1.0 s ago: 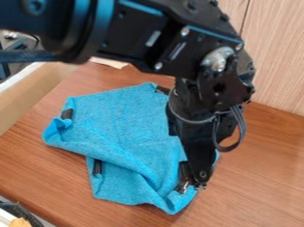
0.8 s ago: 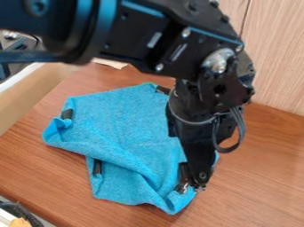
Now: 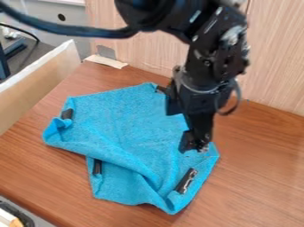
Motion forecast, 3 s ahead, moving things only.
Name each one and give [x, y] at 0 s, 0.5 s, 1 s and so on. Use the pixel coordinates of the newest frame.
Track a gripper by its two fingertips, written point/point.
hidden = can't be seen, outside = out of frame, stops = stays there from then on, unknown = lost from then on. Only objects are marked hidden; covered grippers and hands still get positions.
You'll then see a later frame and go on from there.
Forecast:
blue cloth with black tape: [136, 143] [136, 143] [136, 143] [141, 142] [152, 142] [171, 144] [195, 149]
black robot gripper: [183, 151]/[171, 114] [178, 142]/[163, 115] [176, 148]/[163, 123] [187, 143]/[173, 121] [211, 137]/[196, 116] [240, 139]/[226, 117] [265, 147]/[252, 123]

